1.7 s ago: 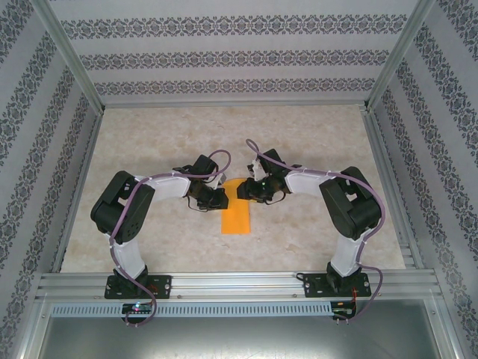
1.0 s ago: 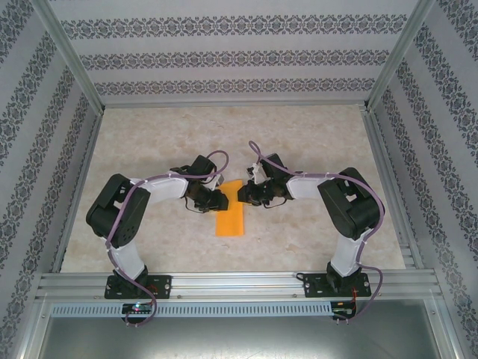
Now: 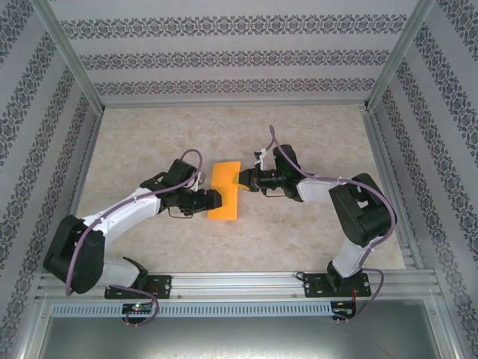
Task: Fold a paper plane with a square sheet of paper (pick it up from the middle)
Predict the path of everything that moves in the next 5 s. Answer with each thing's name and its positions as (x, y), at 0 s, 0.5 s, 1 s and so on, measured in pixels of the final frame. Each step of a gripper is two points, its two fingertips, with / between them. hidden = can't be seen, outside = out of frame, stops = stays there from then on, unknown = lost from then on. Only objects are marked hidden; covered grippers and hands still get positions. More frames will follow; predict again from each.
orange paper sheet: (224, 190) (223, 184) (224, 185) (224, 185) (226, 189) (229, 200) (237, 198) (240, 196) (242, 195) stops
robot's left gripper: (204, 209)/(220, 205) (209, 205)/(222, 199) (209, 205)/(220, 200) (210, 208)/(212, 207) (212, 209)/(213, 209) (219, 214)/(220, 213) (223, 213)/(224, 213) (227, 213)/(227, 213) (231, 210)/(231, 209) (235, 206)/(236, 206) (242, 201)/(243, 201)
robot's right gripper: (234, 182)/(234, 182) (234, 175)/(234, 175) (235, 176)/(235, 176) (235, 176)/(235, 177) (236, 180)/(236, 180) (239, 193)/(239, 193) (244, 191)/(249, 194) (259, 186)/(266, 189) (251, 192)/(253, 192) (252, 195)/(253, 196) (253, 195)/(253, 195)

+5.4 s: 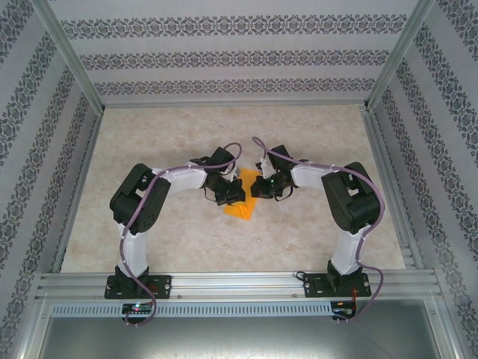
robot's right gripper: (252, 196)/(253, 196) (254, 185)/(255, 185) stops

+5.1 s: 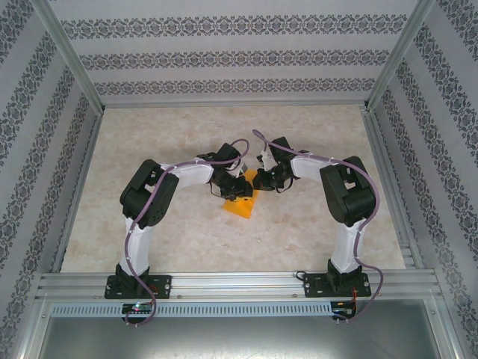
robot's right gripper: (255, 188)/(255, 188) (258, 189)/(258, 189) (260, 187)/(261, 188) (253, 195)/(254, 195) (255, 200)/(256, 200) (257, 199)/(257, 199) (257, 199)/(257, 199) (257, 199)/(257, 199) (257, 197)/(258, 197) (247, 202)/(248, 202) (248, 209)/(248, 209)

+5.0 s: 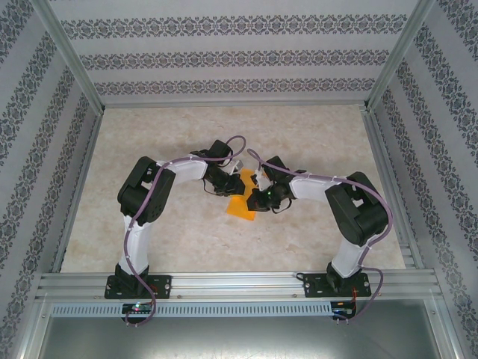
robot's left gripper: (241, 196)/(244, 196) (241, 197)/(244, 196) (242, 197)/(245, 197) (242, 198)/(245, 197) (243, 198)/(245, 198) (243, 198)/(245, 198) (243, 198)/(245, 198) (242, 198)/(245, 198) (242, 197)/(245, 197) (241, 187)/(244, 186) (242, 198)/(246, 197)
robot's right gripper: (248, 209)/(248, 209) (248, 213)/(248, 213) (249, 217)/(249, 217) (248, 220)/(249, 220) (249, 225)/(249, 225) (249, 218)/(249, 218) (246, 216)/(246, 216) (246, 217)/(246, 217) (247, 219)/(247, 219) (246, 222)/(247, 222) (247, 223)/(247, 223)

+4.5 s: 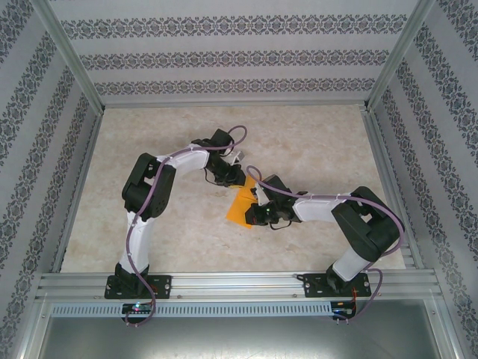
robot's left gripper: (241, 186)/(244, 186) (242, 197)/(245, 197) (246, 204)/(249, 204) (245, 204)/(248, 204) (244, 203)/(247, 203) stops
robot's right gripper: (246, 222)/(247, 222) (247, 223)/(247, 223) (248, 224)/(248, 224) (251, 212)/(252, 212) (249, 202)/(250, 202) (252, 201)/(252, 201) (253, 203)/(253, 203) (256, 204)/(256, 205) (246, 211)/(247, 211) (248, 219)/(248, 219) (249, 228)/(249, 228)

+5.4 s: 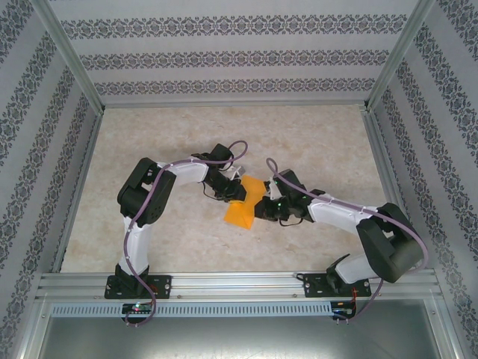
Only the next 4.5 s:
orange paper sheet: (244, 201) (245, 201) (244, 201) (244, 201) (242, 191) (241, 188) (239, 186) (241, 185) stops
robot's left gripper: (242, 202)/(245, 202) (242, 195)/(246, 195) (233, 192)/(243, 191) (217, 198)/(233, 197) (224, 190)/(235, 182) (233, 183)/(241, 174) (240, 183)/(248, 175) (241, 183)/(249, 174) (244, 183)/(248, 179) (244, 187)/(246, 185)
robot's right gripper: (254, 214)/(256, 215) (253, 198)/(259, 199) (248, 200)/(254, 202) (246, 205)/(246, 205) (242, 190)/(242, 190) (243, 183)/(243, 183) (244, 181)/(244, 181) (248, 183)/(248, 183) stops

